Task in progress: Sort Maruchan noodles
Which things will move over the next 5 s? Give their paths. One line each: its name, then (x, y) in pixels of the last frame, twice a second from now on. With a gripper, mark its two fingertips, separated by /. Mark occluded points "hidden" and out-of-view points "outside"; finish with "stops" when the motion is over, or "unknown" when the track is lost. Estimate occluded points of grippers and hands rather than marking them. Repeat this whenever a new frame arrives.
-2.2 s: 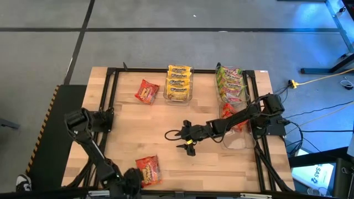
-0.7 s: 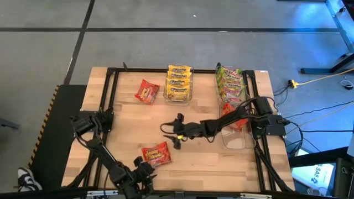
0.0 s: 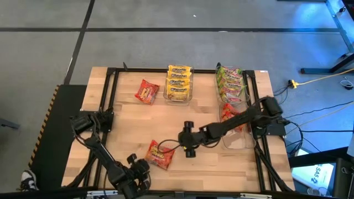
red ramen packet: (160, 155) (160, 155) (160, 155) (160, 156) (159, 157) (160, 156) (160, 156) (165, 152) (179, 146) (208, 136) (232, 125)
robot's left gripper: (147, 165)/(150, 170) (156, 164)/(158, 169) (155, 162)/(156, 167) (155, 163)/(156, 168) (155, 163)/(156, 168) (155, 162)/(157, 167) (156, 161)/(158, 166) (154, 162)/(156, 167) (152, 164)/(153, 169) (152, 163)/(154, 168) (155, 160)/(156, 165)
robot's right gripper: (179, 145)/(179, 135) (171, 142)/(171, 134) (163, 147)/(165, 138) (163, 151)/(165, 142) (162, 156)/(162, 149) (159, 157)/(161, 148) (160, 157)/(161, 151) (161, 156)/(161, 153) (175, 151)/(175, 148) (206, 138)/(205, 135) (233, 125)/(233, 122)

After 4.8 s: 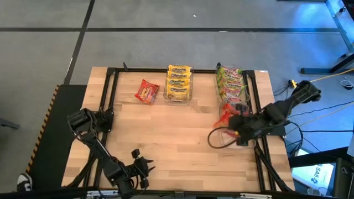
red ramen packet: (228, 127) (234, 125) (235, 125) (234, 125) (235, 126) (235, 128) stops
red ramen packet: (147, 92) (147, 92) (147, 92) (147, 92) (147, 92) (147, 92) (147, 92) (147, 91) (152, 100) (157, 114) (163, 129)
robot's left gripper: (154, 161)/(155, 166) (155, 160)/(156, 165) (156, 158)/(158, 163) (156, 159)/(157, 164) (157, 158)/(159, 163) (159, 135)/(162, 139) (147, 97)/(151, 99) (147, 92)/(151, 94) (149, 102)/(152, 105) (159, 129)/(161, 133) (168, 146)/(168, 151)
robot's right gripper: (227, 129)/(227, 126) (236, 127)/(236, 124) (230, 131)/(230, 128) (230, 130)/(231, 125) (237, 130)/(238, 122) (193, 141)/(193, 133) (190, 149)/(189, 140) (189, 146)/(188, 138) (188, 144)/(187, 136) (187, 149)/(185, 141) (189, 157)/(186, 150)

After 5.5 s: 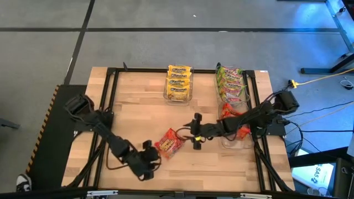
red ramen packet: (169, 143) (171, 143) (173, 143) (175, 143) (176, 143) (176, 144) (176, 144) (177, 143) (188, 139) (207, 138) (226, 136)
robot's left gripper: (161, 158)/(161, 164) (161, 147)/(163, 151) (161, 134)/(163, 138) (166, 147)/(167, 152) (167, 147)/(169, 152) (168, 147)/(169, 152) (168, 147)/(170, 152) (168, 147)/(169, 152) (167, 150)/(168, 155) (167, 149)/(169, 154) (168, 147)/(170, 152)
robot's right gripper: (183, 136)/(184, 127) (185, 140)/(185, 132) (193, 154)/(191, 146) (183, 137)/(184, 127) (177, 141)/(179, 132) (176, 146)/(178, 138) (173, 148)/(176, 141) (174, 145)/(174, 142) (187, 140)/(187, 137) (220, 132)/(220, 129) (234, 136)/(235, 132)

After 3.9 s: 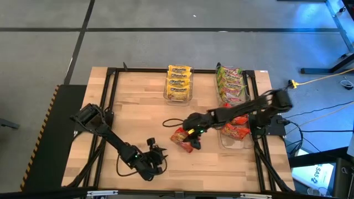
red ramen packet: (184, 139) (203, 138) (222, 136) (234, 136) stops
robot's left gripper: (167, 150)/(168, 155) (167, 149)/(168, 154) (168, 147)/(170, 152) (169, 146)/(170, 151) (169, 147)/(170, 151) (169, 146)/(170, 151) (171, 139)/(171, 141) (156, 117)/(156, 118) (147, 110)/(147, 110) stops
robot's right gripper: (182, 142)/(181, 139) (213, 132)/(213, 129) (234, 136)/(234, 133) (234, 139)/(234, 136) (233, 139)/(234, 133) (233, 138)/(234, 129) (214, 130)/(213, 122) (209, 118)/(209, 118) (213, 118)/(213, 117) (222, 116)/(222, 116) (223, 115)/(223, 115)

